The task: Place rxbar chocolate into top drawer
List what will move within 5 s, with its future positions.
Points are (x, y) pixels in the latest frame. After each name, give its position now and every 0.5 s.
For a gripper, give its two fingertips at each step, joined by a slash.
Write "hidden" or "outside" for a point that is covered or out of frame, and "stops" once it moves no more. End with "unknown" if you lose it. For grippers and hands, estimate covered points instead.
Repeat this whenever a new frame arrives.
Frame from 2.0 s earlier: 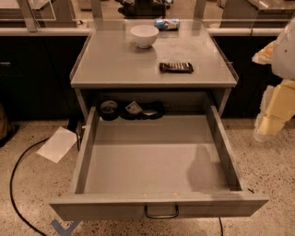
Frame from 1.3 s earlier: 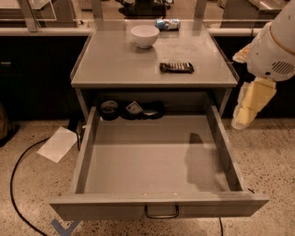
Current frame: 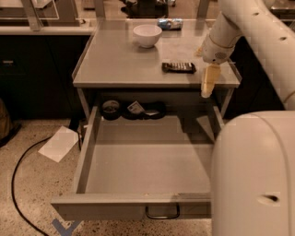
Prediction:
robot gripper: (206, 94)/(196, 53) (205, 91)/(196, 50) (203, 89)/(192, 48) (199, 86)/(187, 46) (196, 84)/(182, 44) (195, 81)/(181, 41) (194, 74)/(179, 32) (191, 72)/(174, 30) (187, 76)/(172, 34) (185, 81)/(171, 41) (182, 84)/(171, 45)

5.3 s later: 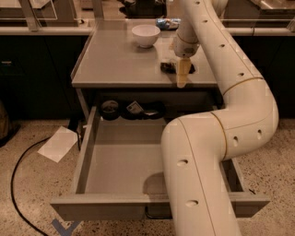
robot gripper: (181, 85)/(170, 47) (180, 86)/(171, 48) (180, 88)/(173, 50) (179, 88)/(174, 50) (178, 86)/(174, 47) (178, 81)/(175, 41) (175, 80)/(173, 41) (170, 86)/(170, 49) (165, 90)/(167, 55) stops

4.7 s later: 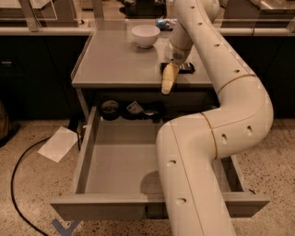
robot gripper: (165, 92)/(166, 56) (165, 90)/(166, 57) (164, 88)/(166, 57) (164, 88)/(166, 53) (165, 86)/(167, 52) (164, 85)/(165, 59) (163, 83)/(162, 65) (163, 83)/(162, 67) (163, 83)/(163, 67) (164, 83)/(164, 67) (166, 82)/(167, 67)

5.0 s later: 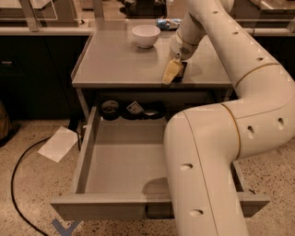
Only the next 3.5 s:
black rxbar chocolate bar: (177, 71) (176, 71) (176, 70) (174, 69) (173, 67) (172, 66) (172, 66) (173, 112)
robot gripper: (166, 82)/(167, 67) (166, 80)/(166, 70) (166, 77)/(165, 73) (165, 71)/(164, 67) (165, 65)/(163, 61) (167, 57)/(165, 54) (174, 46)/(171, 42) (177, 45)/(174, 41)

